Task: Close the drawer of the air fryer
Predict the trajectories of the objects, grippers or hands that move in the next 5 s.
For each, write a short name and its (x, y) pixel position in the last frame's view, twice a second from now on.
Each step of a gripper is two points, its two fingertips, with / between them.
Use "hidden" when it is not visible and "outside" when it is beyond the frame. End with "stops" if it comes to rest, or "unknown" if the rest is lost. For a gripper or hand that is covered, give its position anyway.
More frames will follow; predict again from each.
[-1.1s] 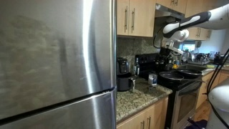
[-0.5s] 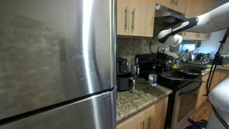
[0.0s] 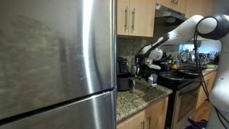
gripper: (146, 81)/(140, 80) (141, 81)/(135, 81) (131, 78)/(127, 79) (131, 75)/(126, 76) (131, 73)/(126, 75) (136, 75)/(130, 75) (138, 75)/(132, 76) (136, 74)/(130, 74) (135, 75)/(129, 75) (137, 74)/(131, 74) (139, 75)/(133, 74)

